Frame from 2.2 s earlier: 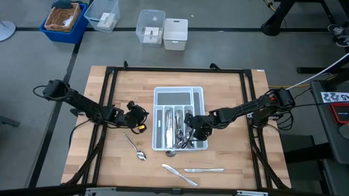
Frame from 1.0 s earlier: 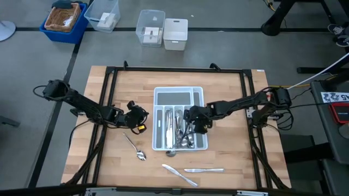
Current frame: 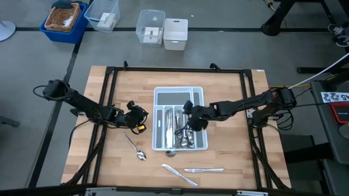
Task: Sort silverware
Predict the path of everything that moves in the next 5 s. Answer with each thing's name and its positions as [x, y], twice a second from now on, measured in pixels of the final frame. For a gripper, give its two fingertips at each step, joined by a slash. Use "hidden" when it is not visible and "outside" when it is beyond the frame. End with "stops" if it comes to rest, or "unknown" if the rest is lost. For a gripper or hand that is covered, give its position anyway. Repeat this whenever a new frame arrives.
silver spoon: [135, 147] [135, 147] [135, 147] [135, 147] [135, 147] [135, 147] [135, 147] [135, 147] [138, 149] [157, 136] [176, 125]
robot's left gripper: [149, 114]/[149, 114] [149, 114]/[150, 114] [153, 113]/[153, 113] [139, 155]/[139, 155] [136, 150]/[136, 150] [138, 148]/[138, 148] [138, 147]/[135, 151] [138, 147]/[136, 149] [140, 149]/[140, 150] [154, 151]/[154, 151] [184, 119]/[184, 119]
robot's right gripper: [188, 119]/[183, 114] [192, 122]/[192, 112] [187, 120]/[186, 109] [189, 126]/[188, 117] [189, 126]/[188, 117] [189, 126]/[188, 117] [189, 126]/[188, 117] [188, 124]/[188, 116] [205, 108]/[207, 98] [223, 103]/[227, 94] [216, 110]/[220, 101]

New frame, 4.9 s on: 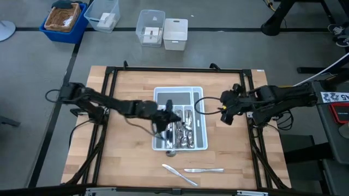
silver spoon: [176, 124] [178, 128] [179, 130] stops
robot's left gripper: [181, 120]/[180, 120] [189, 128]/[189, 128] [187, 130]/[186, 130] [190, 131]/[188, 131] [193, 120]/[191, 122] [173, 125]/[172, 128] [166, 140]/[165, 144] stops
robot's right gripper: [218, 108]/[222, 99] [208, 117]/[212, 109] [203, 120]/[207, 112] [201, 125]/[205, 117] [199, 127]/[202, 120] [203, 149]/[205, 141] [202, 171]/[204, 162] [204, 172]/[207, 163] [205, 174]/[206, 165] [204, 174]/[205, 165] [205, 170]/[205, 162]

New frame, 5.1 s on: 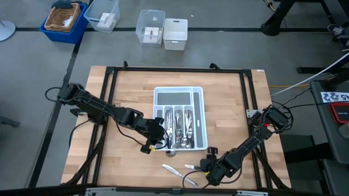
silver table knife: [204, 169] [204, 164] [205, 165] [205, 165] [204, 168] [196, 164] [186, 143] [179, 135] [172, 130] stops
robot's left gripper: [165, 140]/[163, 143] [165, 140]/[164, 143] [165, 139]/[164, 143] [165, 139]/[164, 143] [165, 139]/[164, 142] [164, 132]/[163, 136] [153, 124]/[152, 127] [149, 122]/[148, 125] [150, 115]/[151, 118] [151, 112]/[152, 114] [151, 112]/[152, 114]
robot's right gripper: [205, 169]/[205, 162] [206, 166]/[206, 162] [206, 166]/[207, 164] [206, 167]/[207, 166] [204, 170]/[204, 169] [200, 166]/[200, 165] [185, 144]/[185, 143] [177, 121]/[176, 120] [171, 127]/[170, 127] [170, 127]/[168, 127] [170, 126]/[167, 125]

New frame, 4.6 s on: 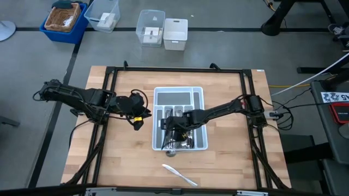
white cutlery tray: [179, 118] [179, 118] [179, 118] [179, 118] [179, 118] [179, 118] [177, 111] [175, 103] [175, 100] stops
silver fork: [189, 129] [189, 129] [189, 129] [189, 129] [189, 129] [189, 129] [187, 121] [186, 112] [185, 109] stops
silver spoon: [181, 130] [181, 130] [181, 130] [181, 130] [181, 130] [181, 130] [179, 121] [177, 111] [176, 107] stops
silver table knife: [170, 129] [170, 129] [170, 129] [170, 129] [170, 129] [170, 129] [168, 122] [166, 114] [166, 111] stops
robot's left gripper: [151, 112]/[152, 114] [151, 112]/[152, 114] [150, 118]/[150, 121] [148, 136]/[148, 140] [148, 141]/[147, 145] stops
robot's right gripper: [169, 126]/[168, 126] [171, 124]/[166, 124] [174, 114]/[171, 110] [184, 133]/[183, 128] [184, 164]/[183, 159] [183, 162]/[183, 157] [182, 151]/[182, 146] [182, 141]/[183, 137] [181, 154]/[182, 149] [181, 156]/[181, 151] [183, 154]/[183, 154]

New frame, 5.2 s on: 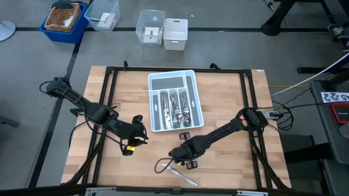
silver spoon: [184, 150] [183, 130] [181, 120] [179, 115] [177, 111] stops
robot's left gripper: [148, 139]/[148, 143] [149, 138]/[148, 142] [151, 132]/[151, 135] [154, 124]/[154, 128] [154, 120]/[154, 124] [155, 116]/[155, 120] [156, 112]/[156, 115] [156, 112]/[156, 115] [155, 114]/[156, 117] [155, 120]/[156, 123] [159, 123]/[159, 126]
robot's right gripper: [185, 151]/[185, 150] [187, 123]/[187, 123] [189, 106]/[188, 106] [191, 95]/[191, 95] [184, 99]/[184, 98] [184, 107]/[184, 107] [185, 109]/[184, 109] [185, 110]/[182, 108] [180, 115]/[180, 111] [191, 118]/[193, 114] [202, 121]/[203, 117]

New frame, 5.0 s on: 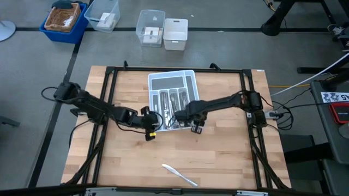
white cutlery tray: [175, 100] [178, 110] [181, 119] stops
silver fork: [185, 109] [188, 120] [190, 130] stops
silver spoon: [176, 107] [178, 119] [180, 128] stops
silver table knife: [166, 111] [168, 120] [170, 128] stops
silver spoon: [175, 111] [177, 121] [179, 129] stops
robot's left gripper: [159, 123]/[159, 126] [159, 134]/[159, 137] [158, 146]/[158, 149] [162, 148]/[162, 151] [164, 160]/[163, 163] [174, 167]/[173, 171] [187, 179]/[186, 183] [184, 177]/[183, 180] [185, 176]/[183, 179] [184, 176]/[182, 179] [182, 173]/[181, 176]
robot's right gripper: [202, 121]/[203, 117] [202, 138]/[203, 134] [202, 154]/[203, 149] [203, 143]/[204, 139] [203, 139]/[205, 135] [197, 151]/[198, 146] [202, 170]/[203, 166] [208, 178]/[208, 173] stops

